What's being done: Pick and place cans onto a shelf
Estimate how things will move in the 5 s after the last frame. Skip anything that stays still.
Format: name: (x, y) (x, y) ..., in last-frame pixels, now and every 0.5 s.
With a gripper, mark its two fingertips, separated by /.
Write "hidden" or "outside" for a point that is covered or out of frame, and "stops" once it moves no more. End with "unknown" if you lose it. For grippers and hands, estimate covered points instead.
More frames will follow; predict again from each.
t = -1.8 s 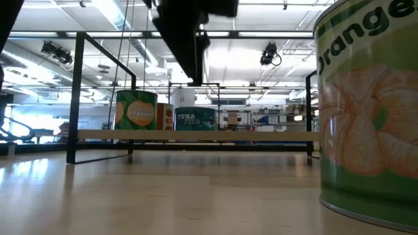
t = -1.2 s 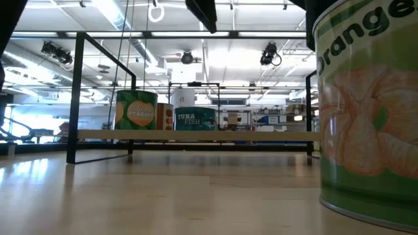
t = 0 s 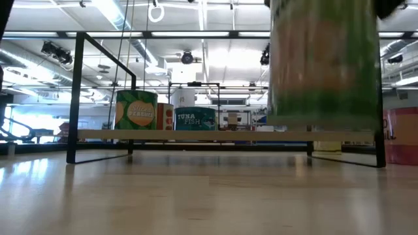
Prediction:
green oranges can: (324, 52) (282, 77) (263, 90) (259, 93) (255, 97) stops
robot's left gripper: (192, 4)/outside outside outside outside outside outside outside outside (181, 12)/(186, 7) (179, 29)/(181, 27) (176, 31)/(178, 30)
robot's right gripper: (369, 17)/(296, 51) (277, 53)/(249, 58) (279, 77)/(245, 82) (276, 91)/(241, 95) (293, 83)/(254, 88) (275, 54)/(267, 60) (286, 59)/(294, 63) (305, 70)/(321, 69) (307, 88)/(327, 89) (301, 108)/(322, 108) (299, 116)/(318, 116)

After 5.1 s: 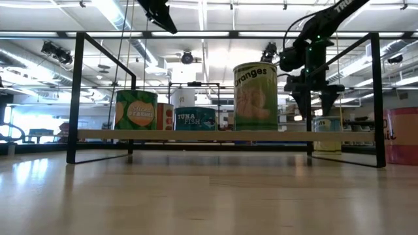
yellow and blue can: (327, 135) (327, 135) (326, 127) hidden hidden hidden hidden hidden (242, 107) stops
robot's left gripper: (175, 32)/(177, 31) (177, 30)/(180, 28) (171, 22)/(173, 19) (175, 9)/(177, 2) outside (163, 0)/outside outside outside outside outside outside
robot's right gripper: (302, 118)/(323, 118) (313, 129)/(336, 129) (316, 124)/(331, 123) (258, 82)/(274, 85) (249, 70)/(268, 77) (237, 89)/(261, 92) (230, 98)/(260, 101) (223, 97)/(254, 102) (236, 66)/(264, 70) (302, 54)/(334, 57) (345, 61)/(381, 64)

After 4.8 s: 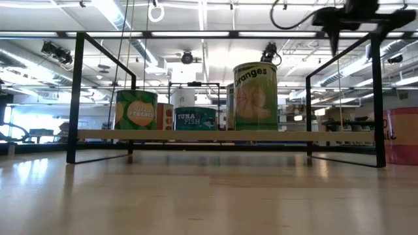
pink mixed fruit can: (405, 136) (405, 136) (405, 136) (406, 133) (372, 116) (315, 90) (280, 74) hidden hidden (276, 93) (280, 98)
robot's right gripper: (333, 58)/(368, 61) (364, 77)/(406, 75) (375, 113)/(415, 112) (376, 123)/(392, 124) (361, 96)/(361, 96) (299, 70)/(299, 70) (265, 65)/(265, 65) (254, 64)/(254, 64) (247, 57)/(247, 57) (269, 72)/(269, 72) (289, 85)/(289, 85)

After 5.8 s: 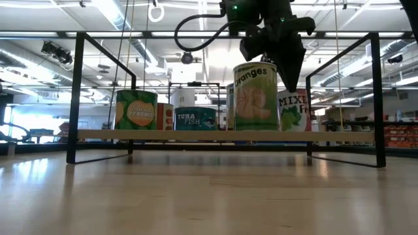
robot's right gripper: (291, 92)/(291, 93) (292, 91)/(292, 92) (293, 89)/(291, 93) (282, 55)/(280, 61) (327, 5)/(320, 17) outside outside outside outside outside outside

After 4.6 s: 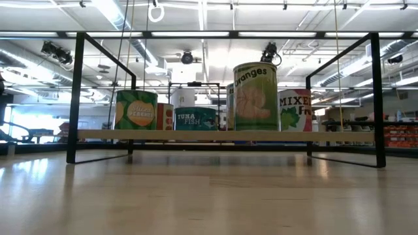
green spaghetti can: hidden hidden hidden (321, 71) (321, 98) (313, 103) stops
robot's right gripper: outside outside outside (307, 55)/(307, 56) (310, 83)/(309, 83) (305, 86)/(304, 87) (308, 85)/(305, 87) (298, 47)/(294, 53) outside outside outside

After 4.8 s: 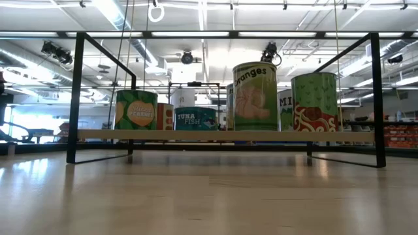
robot's right gripper: outside outside outside outside outside outside outside outside outside/(338, 3) (337, 6)/(335, 9) (337, 6)/(335, 9)

